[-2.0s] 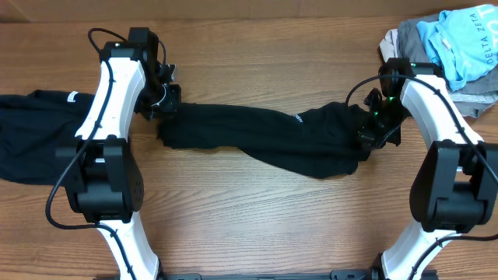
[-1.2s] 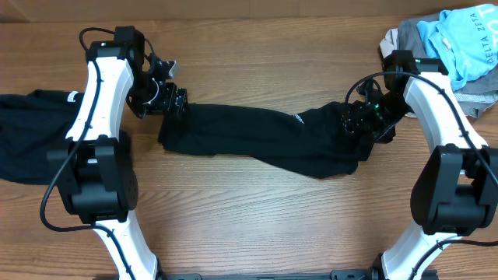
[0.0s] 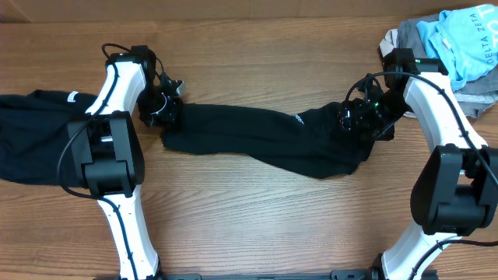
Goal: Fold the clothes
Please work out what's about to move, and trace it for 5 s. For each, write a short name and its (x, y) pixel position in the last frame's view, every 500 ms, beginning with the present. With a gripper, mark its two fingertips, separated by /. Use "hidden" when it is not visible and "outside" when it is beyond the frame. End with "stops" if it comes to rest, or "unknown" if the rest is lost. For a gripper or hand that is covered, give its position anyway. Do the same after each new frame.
black garment with white tag: (272, 137) (260, 134) (241, 131) (266, 132) (273, 134) (277, 135) (277, 134) (284, 132) (297, 131) (317, 130) (290, 131)
robot's left gripper: (179, 128)/(180, 128) (154, 115)/(155, 115) (154, 105)/(155, 105) (223, 96)/(224, 96) (245, 112)/(258, 116) (224, 121)/(256, 132) (211, 119)/(244, 129) (208, 118)/(242, 128) (184, 117)/(218, 125) (177, 114)/(211, 122) (172, 108)/(207, 114)
robot's right gripper: (334, 131)/(361, 138) (339, 129)/(340, 129) (314, 145)/(314, 145) (320, 126)/(320, 126) (327, 121)/(328, 121) (335, 121)/(347, 127) (329, 150)/(340, 158) (322, 150)/(323, 150) (374, 129)/(374, 129) (357, 109)/(357, 109) (268, 116)/(268, 116)

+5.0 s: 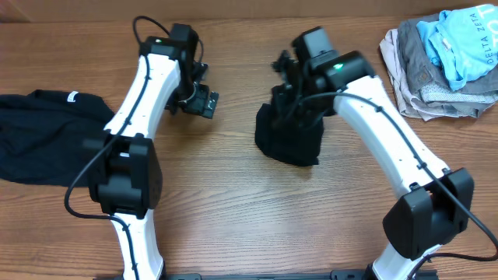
black garment with white tag: (290, 131) (272, 136) (264, 137) (266, 135) (268, 136) (264, 131) (261, 125) (261, 128) (262, 132) stops
robot's left gripper: (172, 108)/(207, 114) (138, 110)/(173, 107) (139, 108)/(175, 105) stops
robot's right gripper: (268, 116)/(268, 116) (232, 140)/(232, 140) (219, 153)/(229, 149) (239, 110)/(262, 107) (261, 128)/(283, 125) (254, 105)/(254, 105) (250, 123)/(250, 123) (252, 113)/(263, 111) (274, 133)/(277, 133) (274, 130)/(289, 131) (283, 123)/(317, 128)

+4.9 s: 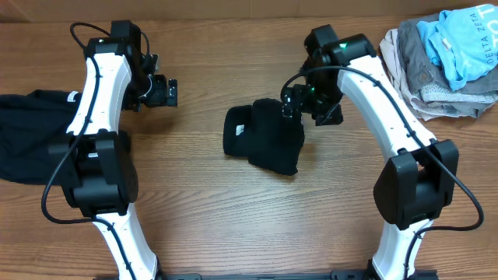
black garment with white tag: (265, 135) (253, 132) (241, 128) (279, 103) (352, 64) (424, 25) (455, 18) (460, 33) stops
robot's left gripper: (141, 108)/(176, 104) (143, 108)/(178, 104) (143, 108)/(178, 104) (143, 107)/(178, 103) (144, 110)/(179, 106) (149, 107)/(183, 103) (154, 111)/(188, 107) (169, 105)/(203, 102) (172, 105)/(205, 103) (172, 100)/(206, 98) (172, 96)/(206, 95)
robot's right gripper: (283, 121)/(317, 125) (273, 138)/(303, 144) (252, 138)/(263, 142) (266, 118)/(268, 120) (360, 55)/(363, 58) outside/(454, 1) (470, 10)/(472, 13) (466, 40)/(472, 53) outside outside outside

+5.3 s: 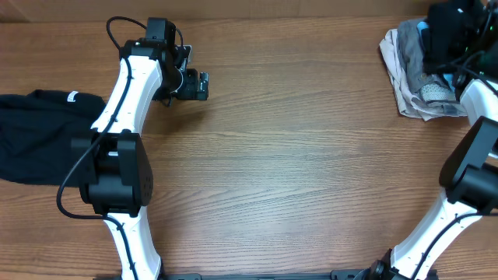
robot's right gripper: (480, 22)/(481, 22) (475, 40)/(476, 41) (485, 13)/(494, 16) (448, 32)/(457, 35) (432, 15)/(462, 28) outside outside (264, 39)/(305, 34) (265, 41)/(310, 28) (259, 30)/(303, 15) (316, 101)/(356, 88)

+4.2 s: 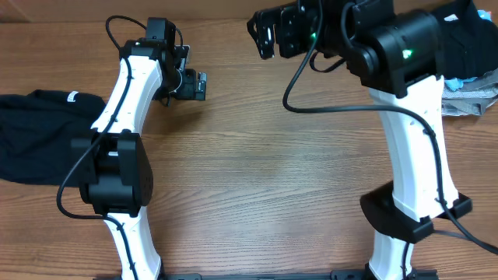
robot's left gripper: (169, 95)/(203, 94) (169, 95)/(203, 94) (169, 95)/(203, 94) (169, 95)/(203, 94) (169, 95)/(203, 94) (169, 95)/(203, 94) (169, 95)/(203, 94) (178, 87)/(213, 89) (169, 37)/(224, 52) (140, 100)/(187, 107) (135, 157)/(176, 157)
robot's right gripper: (254, 30)/(299, 15) (274, 56)/(316, 41) (335, 126)/(376, 113) (343, 159)/(383, 148) (347, 162)/(385, 156) (352, 160)/(390, 157) stops

